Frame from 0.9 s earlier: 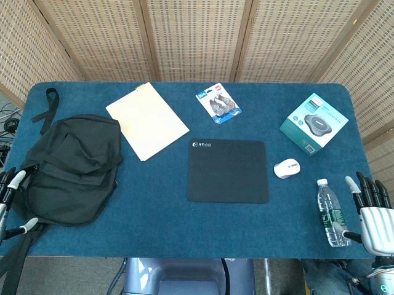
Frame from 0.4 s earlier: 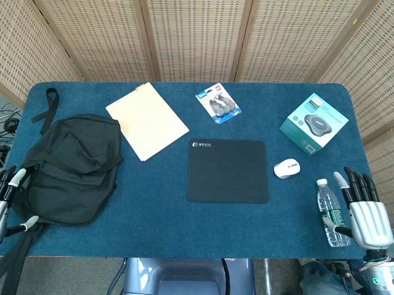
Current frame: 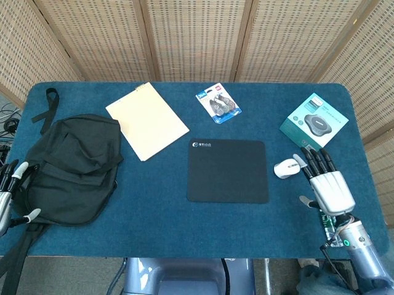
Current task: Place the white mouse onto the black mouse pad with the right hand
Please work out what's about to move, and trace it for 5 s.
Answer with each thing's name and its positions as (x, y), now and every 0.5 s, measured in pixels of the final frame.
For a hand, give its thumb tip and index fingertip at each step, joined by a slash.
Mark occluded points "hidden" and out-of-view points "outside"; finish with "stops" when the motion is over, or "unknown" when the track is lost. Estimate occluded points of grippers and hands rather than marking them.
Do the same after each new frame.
white computer mouse: (287, 168) (287, 168) (287, 168) (286, 168) (279, 166) (247, 169) (228, 172) stops
left hand: (39, 210)/(27, 163) (38, 205)/(23, 159) (38, 203)/(24, 157) (39, 202)/(26, 157) (41, 202)/(28, 157) (41, 202)/(28, 157) (40, 202)/(28, 157) (40, 201)/(28, 156) (39, 201)/(27, 156) (38, 203)/(25, 157) (40, 209)/(29, 162)
right hand: (300, 197)/(294, 155) (286, 184)/(271, 151) (283, 178)/(268, 151) (287, 177)/(272, 152) (281, 175)/(270, 155) (249, 175)/(239, 164) (225, 180)/(216, 174) (221, 184)/(214, 179) (224, 181)/(211, 174) (262, 170)/(240, 148) (313, 194)/(319, 154)

